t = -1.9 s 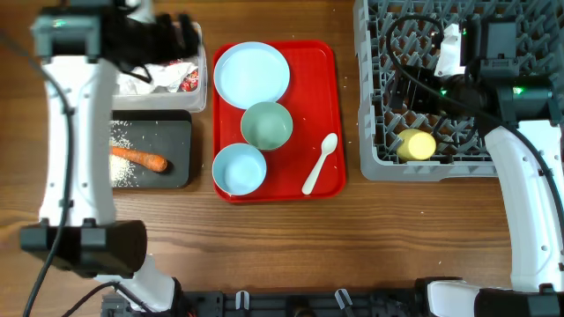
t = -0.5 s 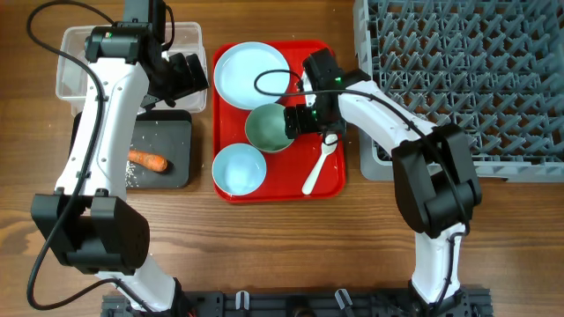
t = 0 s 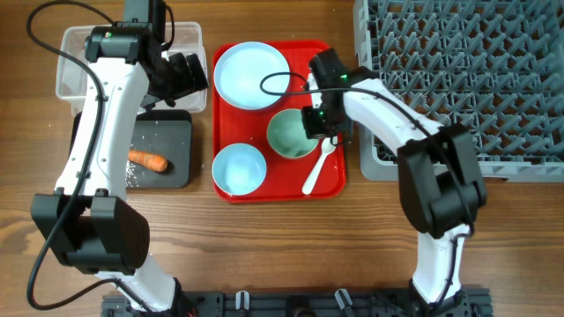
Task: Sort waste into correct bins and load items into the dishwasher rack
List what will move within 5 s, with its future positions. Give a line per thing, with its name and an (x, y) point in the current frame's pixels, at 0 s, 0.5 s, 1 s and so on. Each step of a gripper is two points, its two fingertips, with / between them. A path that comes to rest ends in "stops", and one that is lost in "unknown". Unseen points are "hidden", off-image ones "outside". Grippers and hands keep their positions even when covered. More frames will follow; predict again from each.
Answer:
green bowl: (293, 133) (394, 24) hidden hidden hidden hidden (386, 69) stops
robot's right gripper: (316, 132)/(317, 132) (446, 13)/(447, 13) (449, 12)/(450, 12) (425, 25)/(425, 25) (374, 46)/(410, 26) (303, 42)/(346, 30) (262, 75)/(293, 83) (271, 89)/(287, 96) (289, 95)/(289, 95) (374, 10)/(374, 10) (532, 17)/(533, 17)

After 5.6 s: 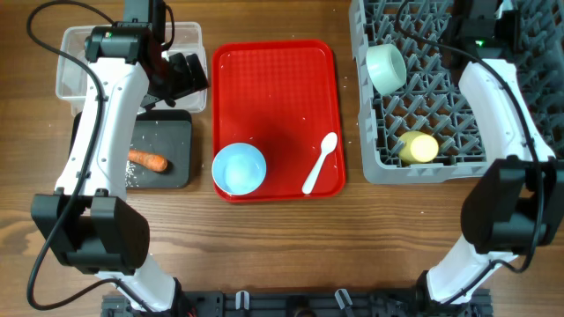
light blue bowl: (240, 169) (240, 169) (238, 168) (235, 164) (284, 99) (453, 9) (440, 11) hidden hidden (408, 21) (403, 25)
robot's right gripper: (511, 22)/(511, 22) (455, 30)/(505, 31) (279, 120)/(317, 115) (262, 163)/(263, 163) (313, 102)/(313, 102) (468, 4)/(468, 4) outside outside (417, 2)/outside outside outside

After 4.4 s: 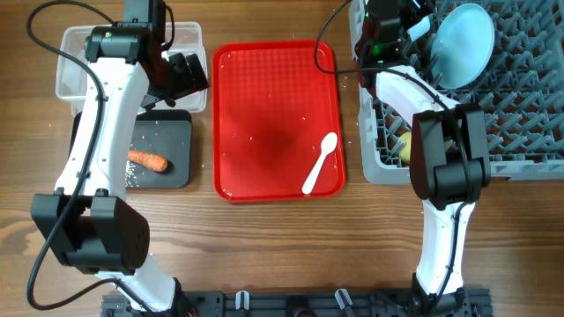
white plastic spoon: (320, 163) (320, 163) (320, 163) (320, 163) (320, 163) (321, 162) (324, 160) (321, 151) (383, 107) hidden hidden
robot's right gripper: (401, 2)/outside outside (322, 4)/outside (305, 46)/(348, 33) (297, 131)/(329, 120) (313, 155)/(333, 154) (318, 157)/(333, 155) (325, 151)/(327, 151) (385, 81)/(389, 81) (382, 111)/(403, 110) (399, 85)/(456, 86)

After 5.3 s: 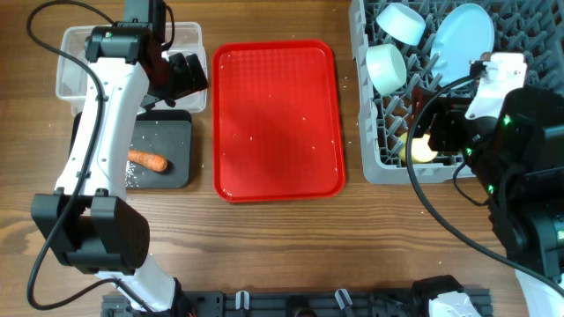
robot's left gripper: (157, 102)/(200, 86) (157, 102)/(200, 86) (157, 102)/(200, 86) (157, 102)/(200, 86) (157, 102)/(200, 86) (188, 33)/(238, 28) (169, 100)/(212, 96) (150, 152)/(193, 149) (155, 169)/(196, 167) stops
robot's right gripper: (416, 88)/(477, 89) (425, 93)/(483, 96) (434, 143)/(464, 160) (430, 150)/(460, 166) stops

